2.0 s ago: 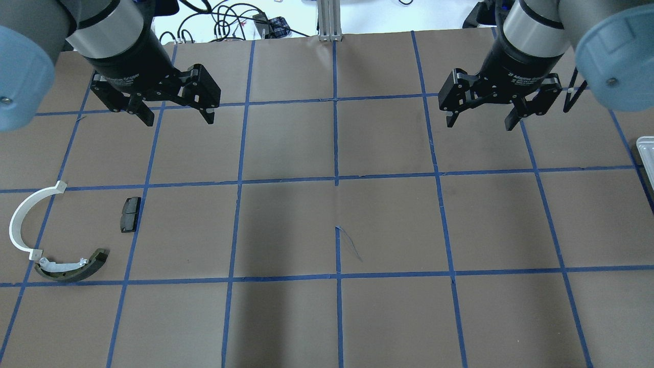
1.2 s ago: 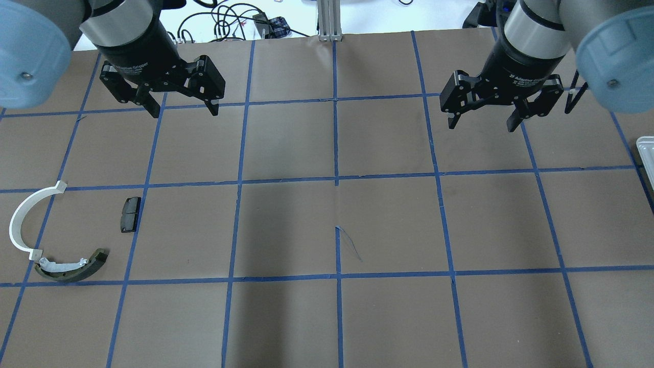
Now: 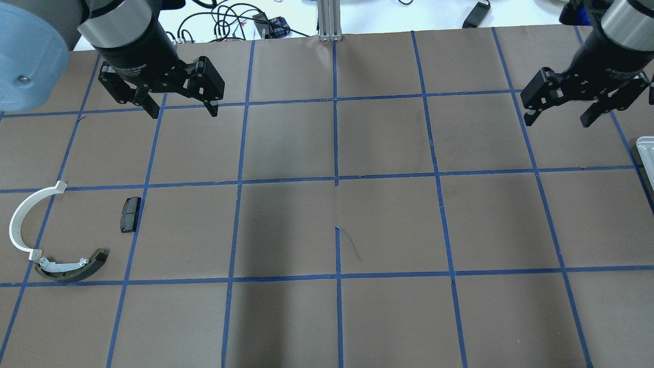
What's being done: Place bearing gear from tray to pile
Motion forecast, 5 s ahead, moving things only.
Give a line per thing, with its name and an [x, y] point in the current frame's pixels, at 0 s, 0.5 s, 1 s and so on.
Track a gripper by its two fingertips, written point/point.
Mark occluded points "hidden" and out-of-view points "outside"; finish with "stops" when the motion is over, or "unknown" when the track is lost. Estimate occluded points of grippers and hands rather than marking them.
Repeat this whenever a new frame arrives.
robot's right gripper: [529, 121]/[583, 123] [597, 127]/[644, 121] outside outside outside outside outside outside outside outside outside

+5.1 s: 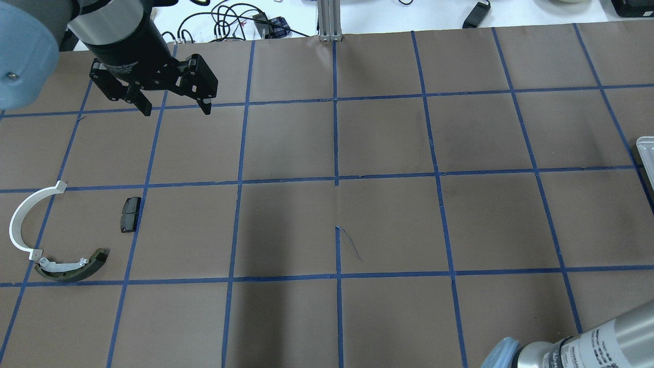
small black bearing gear: hidden [589, 126] [490, 123] [395, 154] [345, 195] [326, 213] stops
robot's left gripper: [153, 112]/[207, 110] [151, 112]/[206, 110] [150, 112]/[205, 111] [150, 113]/[205, 111] [150, 113]/[205, 111] [150, 113]/[204, 111] [150, 113]/[205, 112] [156, 117]/[209, 115] [207, 143]/[251, 139] [260, 177]/[299, 175] [285, 193]/[322, 191]
robot's right gripper: outside [600, 126]/[609, 123] [490, 122]/[498, 122] [392, 155]/[401, 155] [341, 196]/[349, 196] [324, 213]/[332, 213] [316, 208]/[340, 208] [356, 159]/[394, 159] [456, 130]/[496, 133] [567, 137]/[608, 134] [638, 160]/outside

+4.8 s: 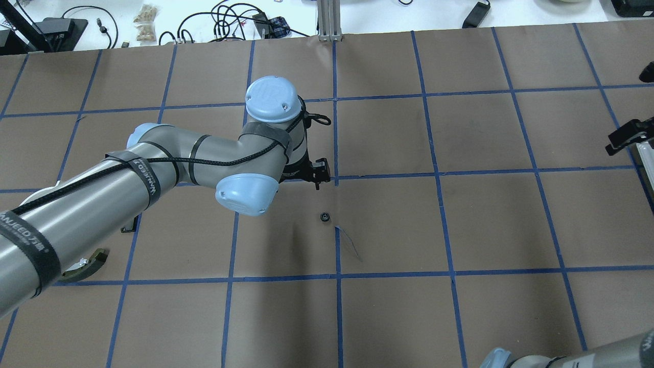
small black bearing gear: [325, 217] [325, 217] [325, 217] [325, 217] [325, 216] [302, 211] [240, 196] [177, 182] [115, 182] [69, 203] [74, 210]
small black bearing gear: hidden hidden hidden hidden hidden hidden hidden hidden [548, 128] [450, 134] [373, 161]
robot's left gripper: [278, 188]/[315, 185] [295, 199]/[331, 197] [304, 207]/[340, 206] [307, 211]/[339, 211] [319, 213]/[329, 213] [317, 208]/[326, 208] [275, 182]/[284, 182] [192, 163]/[202, 162] [109, 181]/[119, 182] [62, 201]/[72, 202] [54, 199]/[81, 202]
robot's right gripper: [613, 149]/[653, 144] outside outside outside outside outside outside [653, 147]/outside [545, 123]/[555, 122] [441, 131]/[451, 131] [359, 156]/[369, 158]

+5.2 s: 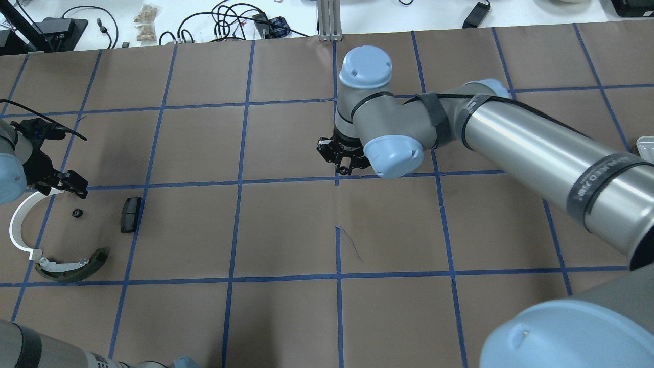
small black bearing gear: [343, 171] [333, 193] [326, 208] [326, 208] [326, 208] [326, 208] [326, 208] [327, 207] [321, 199] [301, 176] [207, 158]
robot's left gripper: [50, 192]/[85, 195] [57, 173]/[93, 175] [107, 162]/[145, 160] [152, 164]/[190, 158] [201, 167]/[237, 160] [273, 178]/[306, 169] [312, 197]/[344, 191] [316, 205]/[344, 201] [325, 204]/[334, 203] [296, 175]/[305, 174] [207, 155]/[216, 154]
robot's right gripper: [340, 170]/[349, 172] [324, 201]/[333, 202] [322, 188]/[351, 193] [377, 141]/[416, 147] [435, 135]/[481, 134] [451, 134]/[502, 132] [457, 138]/[508, 136] stops

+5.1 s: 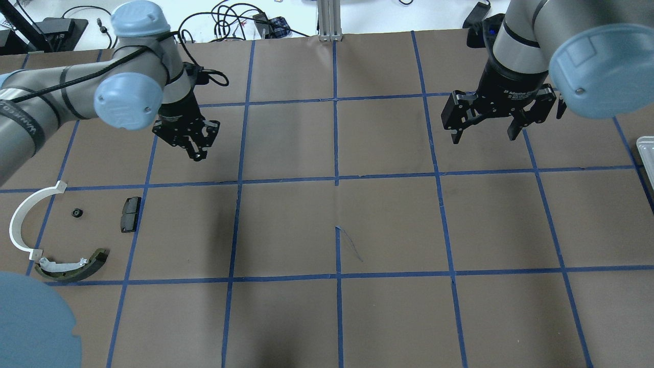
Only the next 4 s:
small black bearing gear: [197, 156] [123, 176] [92, 197] [98, 205] stops
robot's left gripper: [196, 156]/[206, 156] [116, 173]/[125, 174] [89, 195]/[98, 196] [79, 195]/[102, 198] [75, 174]/[113, 176] [120, 133]/[165, 128] [160, 117]/[211, 113] [159, 137]/[212, 133] [157, 140]/[210, 136]
robot's right gripper: [457, 140]/[509, 136] [458, 139]/[510, 136] [457, 133]/[509, 130] [458, 127]/[511, 124] [461, 114]/[515, 111] [462, 111]/[517, 108] [456, 123]/[511, 122] stops

